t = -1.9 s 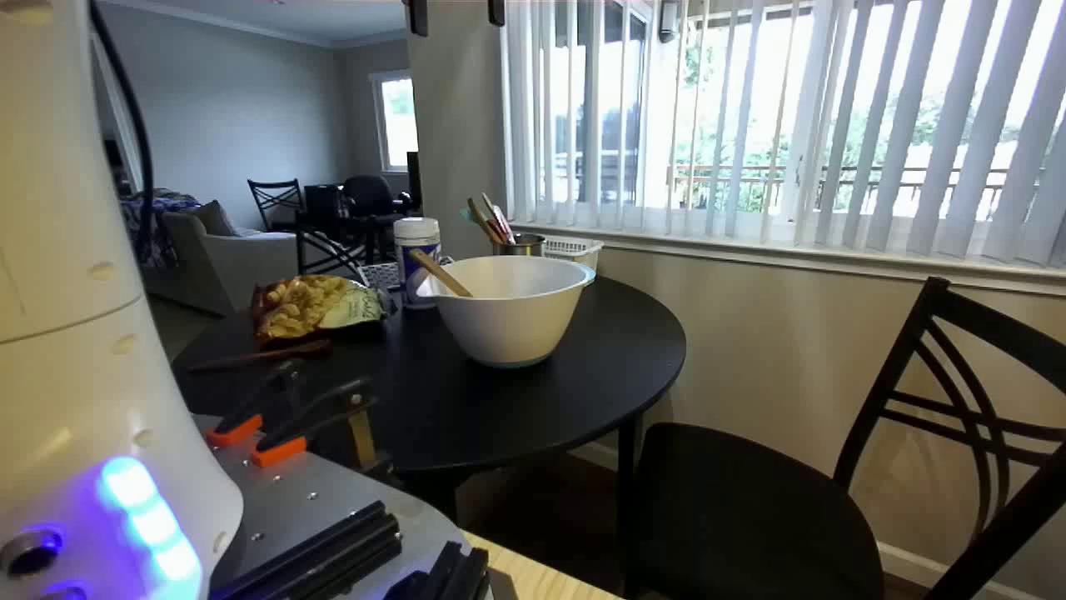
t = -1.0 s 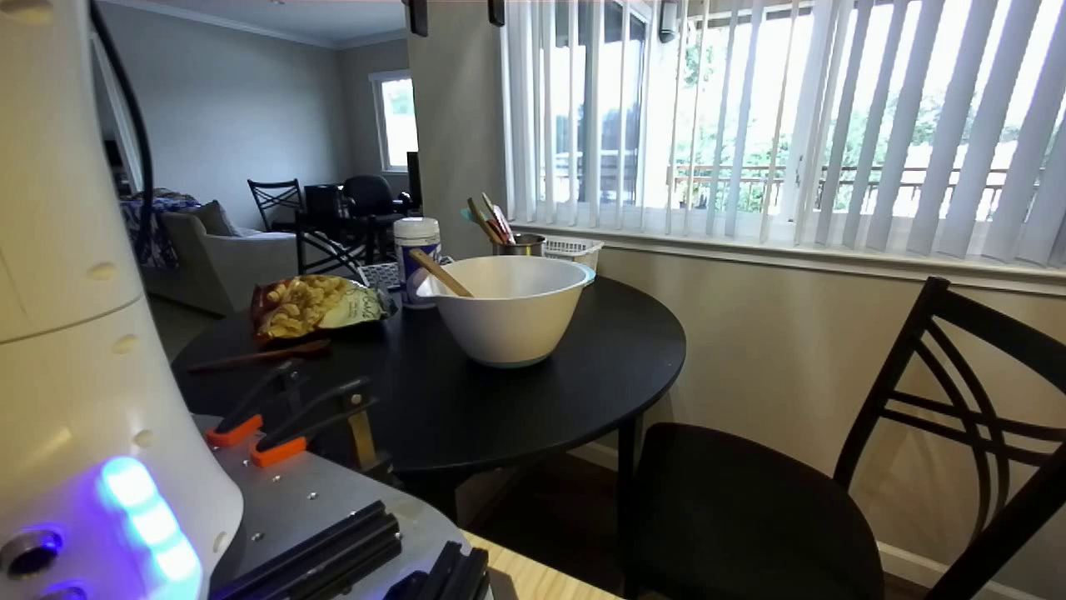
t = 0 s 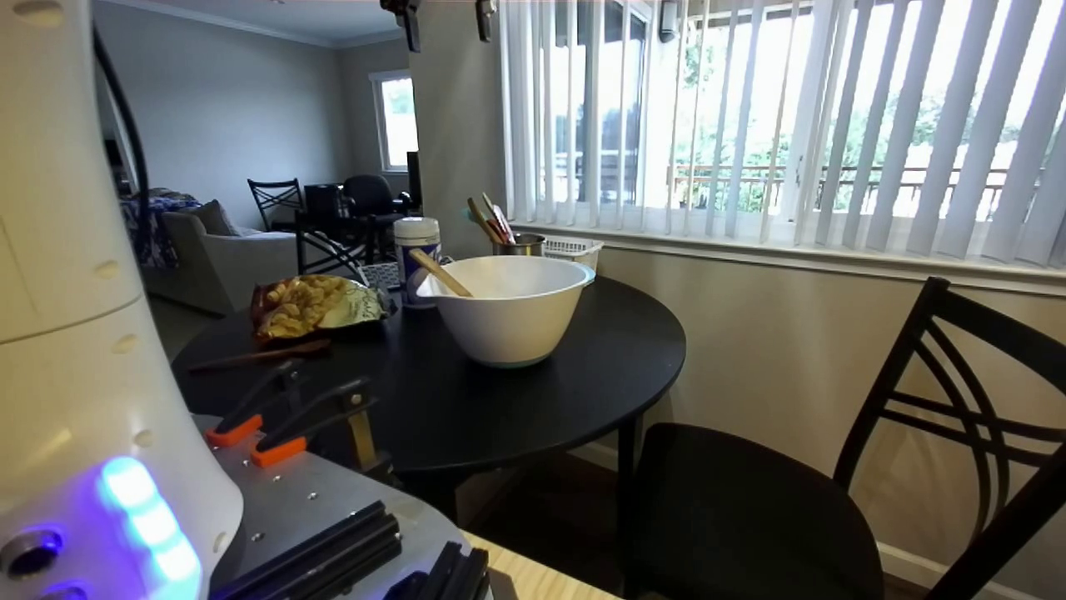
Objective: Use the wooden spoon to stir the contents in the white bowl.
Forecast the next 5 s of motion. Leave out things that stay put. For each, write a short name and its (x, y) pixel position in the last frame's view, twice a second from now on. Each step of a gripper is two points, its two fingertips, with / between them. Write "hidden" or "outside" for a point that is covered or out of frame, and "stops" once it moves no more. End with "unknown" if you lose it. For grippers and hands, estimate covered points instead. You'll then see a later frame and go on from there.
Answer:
gripper: (484, 42)/(420, 53) (474, 96)/(420, 109) (466, 142)/(419, 158) (444, 156)/(395, 163) (441, 155)/(393, 165) (401, 177)/(359, 193) (437, 220)/(401, 241) (429, 237)/(397, 261) (429, 233)/(404, 260) (431, 252)/(409, 279) (435, 241)/(413, 266)

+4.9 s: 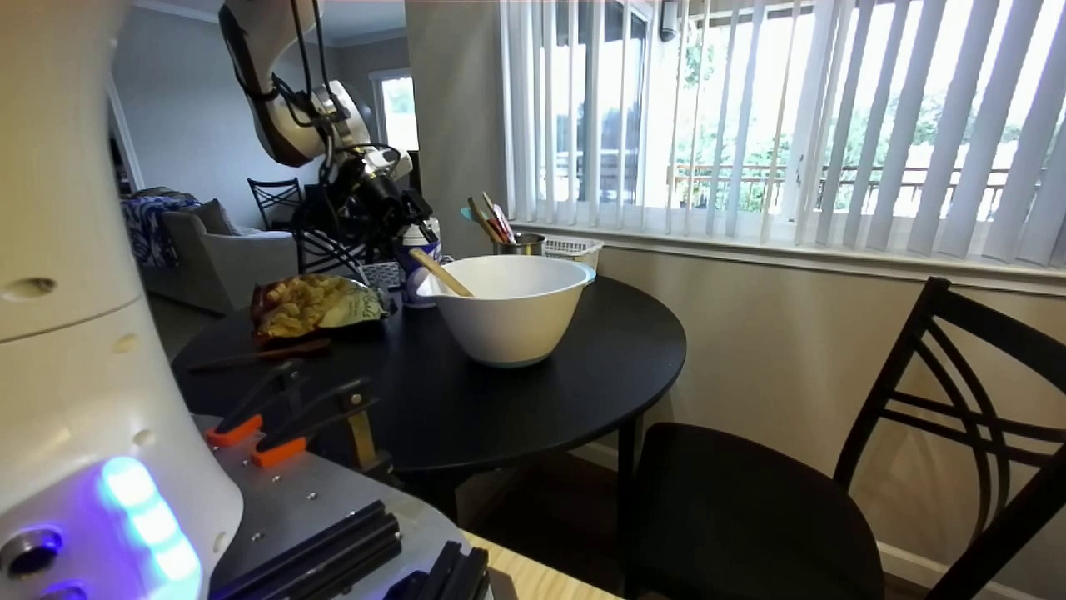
wooden spoon: (466, 293) (466, 293) (466, 293) (466, 293) (466, 293) (465, 284) (462, 269) (451, 265) (460, 259) (468, 255) (477, 254)
gripper: (434, 243)/(412, 268) (432, 237)/(412, 264) (422, 233)/(402, 264) (426, 239)/(408, 270) (433, 251)/(424, 267) (433, 250)/(431, 255) (436, 227)/(433, 231) (428, 214)/(425, 217) (444, 209)/(441, 211) (453, 204)/(449, 206) (464, 208)/(461, 209)

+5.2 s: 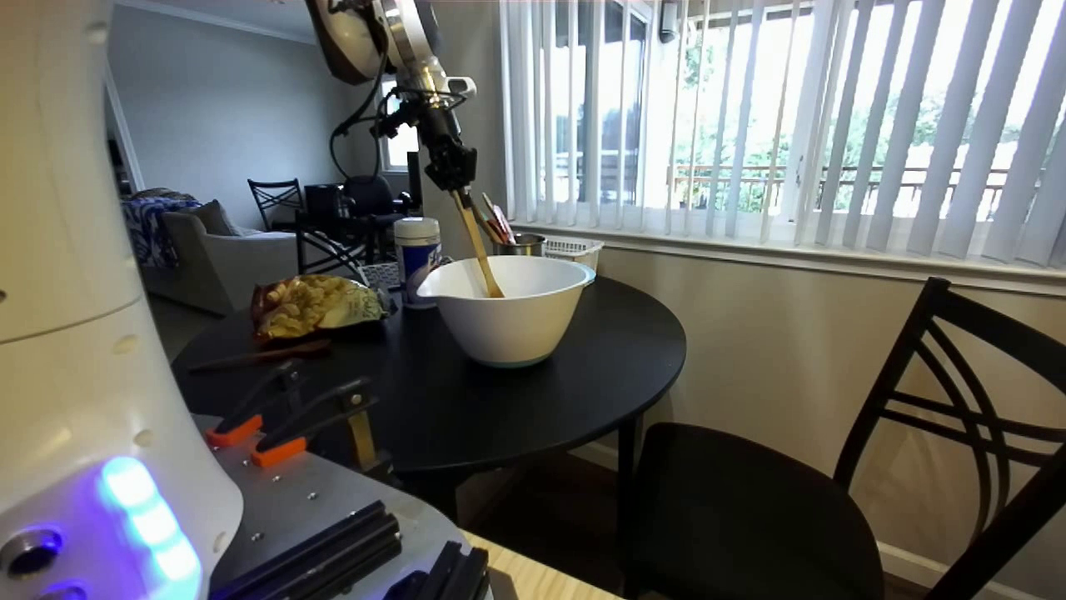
wooden spoon: (481, 255) (505, 255) (515, 262) (502, 266) (485, 268) (463, 264) (450, 261) (454, 259) (458, 257) (475, 257) (500, 257)
gripper: (469, 207)/(465, 208) (495, 208)/(492, 209) (506, 216)/(502, 217) (501, 215)/(497, 217) (477, 217)/(472, 218) (459, 214)/(453, 215) (444, 212)/(439, 212) (445, 210)/(440, 211) (456, 209)/(451, 210) (473, 207)/(468, 208) (498, 206)/(494, 207)

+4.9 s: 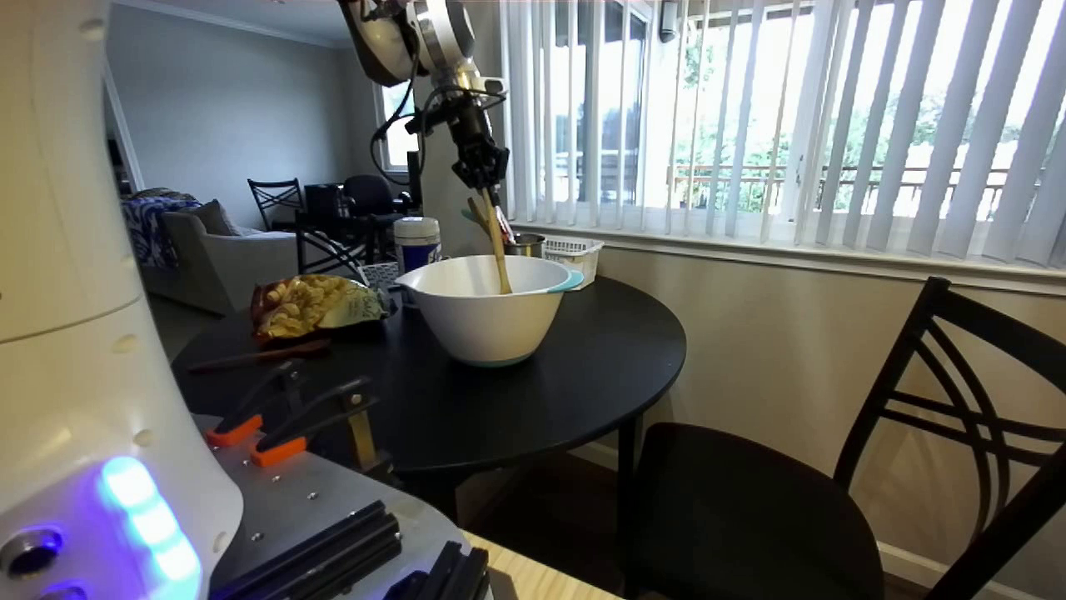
wooden spoon: (500, 257) (502, 259) (503, 262) (491, 266) (454, 264) (442, 258) (461, 254) (488, 252) (478, 260) (453, 263) (433, 262)
gripper: (496, 206)/(492, 207) (501, 209)/(497, 210) (504, 212)/(500, 213) (490, 215)/(486, 216) (448, 211)/(443, 212) (432, 205)/(428, 206) (456, 195)/(452, 196) (477, 201)/(474, 202) (468, 209)/(465, 211) (448, 209)/(444, 210) (430, 209)/(426, 209)

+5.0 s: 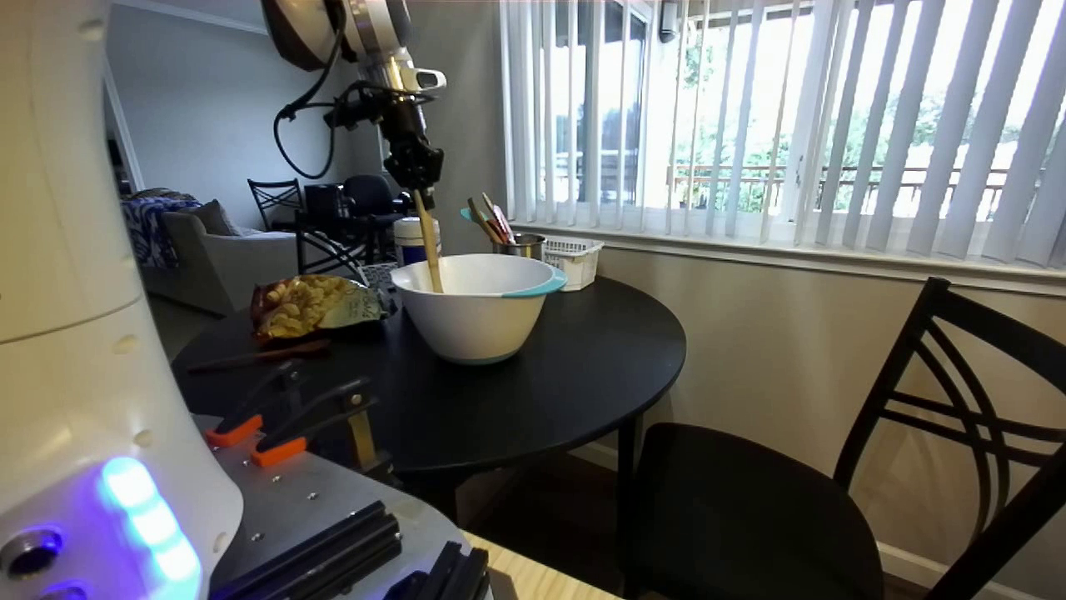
wooden spoon: (433, 262) (438, 255) (458, 252) (473, 251) (471, 245) (463, 260) (431, 262) (421, 253) (418, 248) (436, 252) (456, 255)
gripper: (430, 209)/(426, 209) (433, 202)/(430, 203) (451, 199)/(448, 199) (464, 200)/(461, 201) (461, 194)/(458, 196) (455, 210)/(451, 212) (428, 207)/(423, 208) (418, 199)/(413, 199) (413, 195)/(408, 196) (427, 201)/(422, 202) (447, 203)/(443, 204)

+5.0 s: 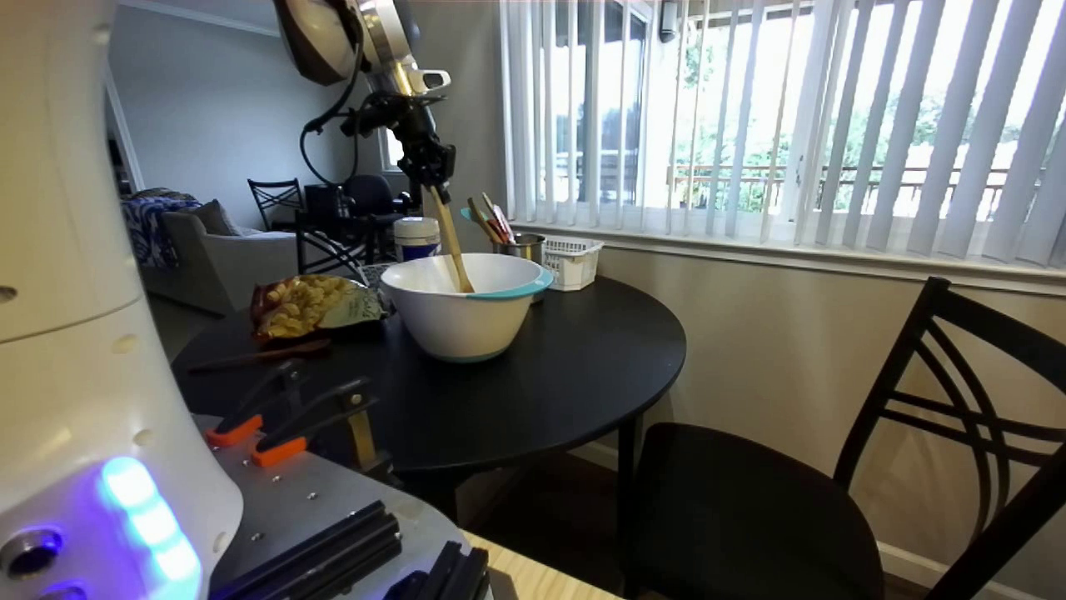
wooden spoon: (456, 255) (466, 260) (466, 263) (447, 263) (438, 263) (433, 262) (427, 262) (430, 262) (434, 263) (442, 265) (493, 287)
gripper: (447, 203)/(443, 204) (459, 212)/(456, 213) (458, 215)/(455, 216) (443, 216)/(440, 217) (427, 212)/(423, 213) (415, 210)/(412, 211) (423, 210)/(420, 210) (436, 209)/(434, 209) (439, 209)/(437, 209) (443, 215)/(439, 216) (451, 227)/(440, 229)

